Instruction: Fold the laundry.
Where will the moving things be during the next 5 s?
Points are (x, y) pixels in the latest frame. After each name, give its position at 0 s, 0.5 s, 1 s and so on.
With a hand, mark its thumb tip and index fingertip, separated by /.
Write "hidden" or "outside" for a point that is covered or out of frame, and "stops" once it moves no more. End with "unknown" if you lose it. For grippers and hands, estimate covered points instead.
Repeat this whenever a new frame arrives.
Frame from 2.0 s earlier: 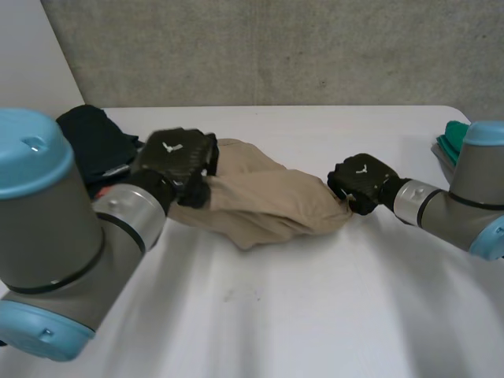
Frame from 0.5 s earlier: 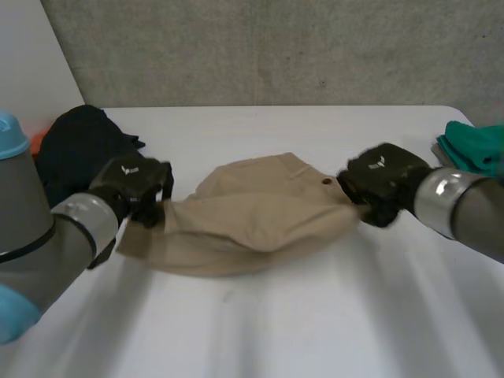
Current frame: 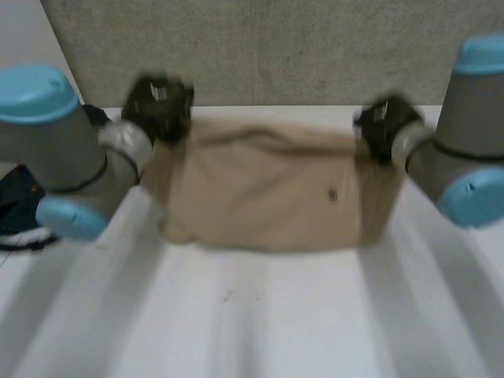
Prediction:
khaki shorts: (269, 186) (274, 182) (276, 191) (269, 236) (264, 270) (264, 270) (263, 269) (265, 263) (267, 258) (270, 253) (284, 231)
left robot hand: (180, 135)/(189, 120) (187, 186)/(197, 167) (187, 241)/(198, 219) (195, 223)/(211, 191) (213, 185)/(230, 154) (219, 185)/(233, 166) (188, 195)/(202, 177) (177, 277)/(198, 232) (177, 360)/(203, 299) (196, 353)/(209, 331) (209, 244)/(220, 222)
right robot hand: (373, 156)/(359, 135) (365, 189)/(353, 168) (363, 224)/(350, 203) (374, 270)/(356, 247) (380, 309)/(357, 283) (378, 314)/(353, 287) (378, 314)/(353, 288) (371, 293)/(352, 271) (364, 272)/(354, 253) (372, 262)/(363, 242) (384, 228)/(373, 207)

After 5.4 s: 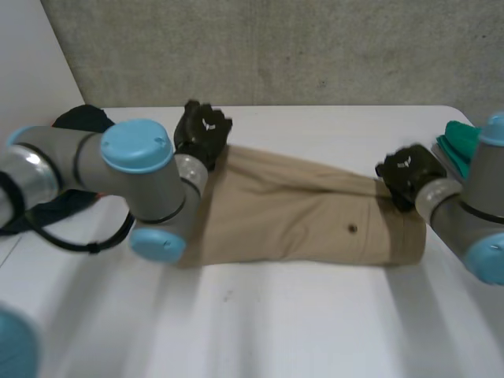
khaki shorts: (295, 213) (295, 209) (301, 209) (303, 212) (285, 216) (279, 226) (279, 230) (278, 232) (274, 226) (286, 184) (375, 115)
left robot hand: (220, 158)/(228, 135) (220, 168)/(234, 116) (218, 183)/(234, 110) (206, 194)/(219, 114) (207, 178)/(217, 96) (236, 199)/(249, 124) (244, 247)/(259, 182) (250, 222)/(283, 149) (258, 193)/(310, 111) (255, 190)/(307, 106) (250, 181)/(304, 93)
right robot hand: (395, 201)/(381, 178) (389, 226)/(375, 184) (404, 235)/(392, 194) (359, 232)/(346, 210) (283, 216)/(265, 176) (328, 203)/(306, 139) (324, 233)/(301, 177) (310, 259)/(285, 197) (298, 265)/(272, 207) (317, 199)/(302, 161) (346, 136)/(335, 109)

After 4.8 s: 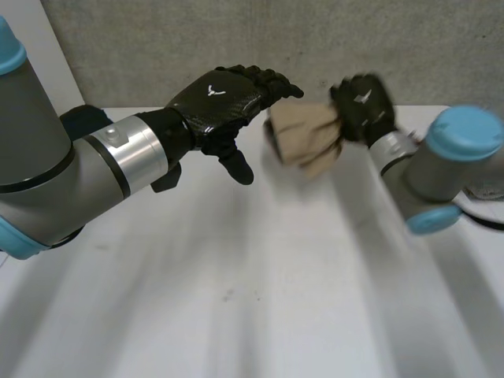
khaki shorts: (310, 135) (473, 87) (480, 135) stops
dark navy shorts: (76, 169) (76, 169) (76, 169) (76, 169) (76, 169) (91, 169) (208, 217) (243, 232) (261, 225) (289, 219) (293, 218)
left robot hand: (249, 182)/(302, 94) (253, 180)/(308, 91) (260, 186)/(317, 97) (263, 184)/(323, 91) (109, 87)/(119, 0) (116, 100)/(127, 59) (256, 148)/(283, 111) (176, 179)/(205, 122) (178, 204)/(199, 174) (210, 240)/(228, 205) (169, 249)/(187, 189)
right robot hand: (346, 136)/(335, 109) outside outside outside (502, 126)/(492, 62) (411, 200)/(387, 133) (401, 215)/(383, 144) (365, 266)/(339, 196) (358, 218)/(340, 180) (352, 155)/(332, 113) (390, 253)/(372, 180)

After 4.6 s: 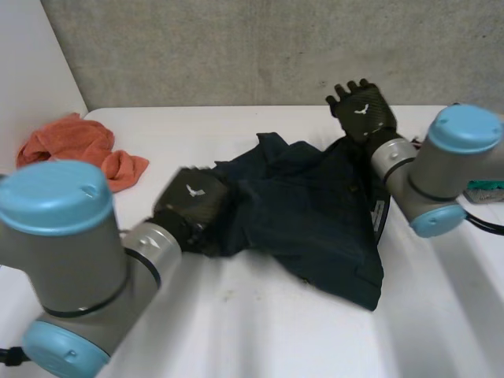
dark navy shorts: (295, 218) (293, 218) (292, 195) (292, 172) (283, 52) (258, 140) (271, 199) (291, 200) (312, 201) (331, 209) (351, 217)
left robot hand: (216, 248)/(233, 209) (176, 258)/(191, 212) (180, 195)/(193, 160) (183, 132)/(194, 108) outside (169, 184)/(182, 161) (200, 248)/(215, 225) (225, 194)/(238, 171) (251, 140)/(261, 117) (235, 160)/(247, 114) (219, 180)/(233, 110)
right robot hand: (350, 143)/(328, 98) (382, 279)/(363, 207) (384, 210)/(368, 160) (385, 142)/(374, 112) outside (364, 146)/(350, 123) (365, 209)/(351, 187) (381, 194)/(369, 174) (397, 180)/(388, 161) (426, 192)/(414, 172) (455, 205)/(440, 183)

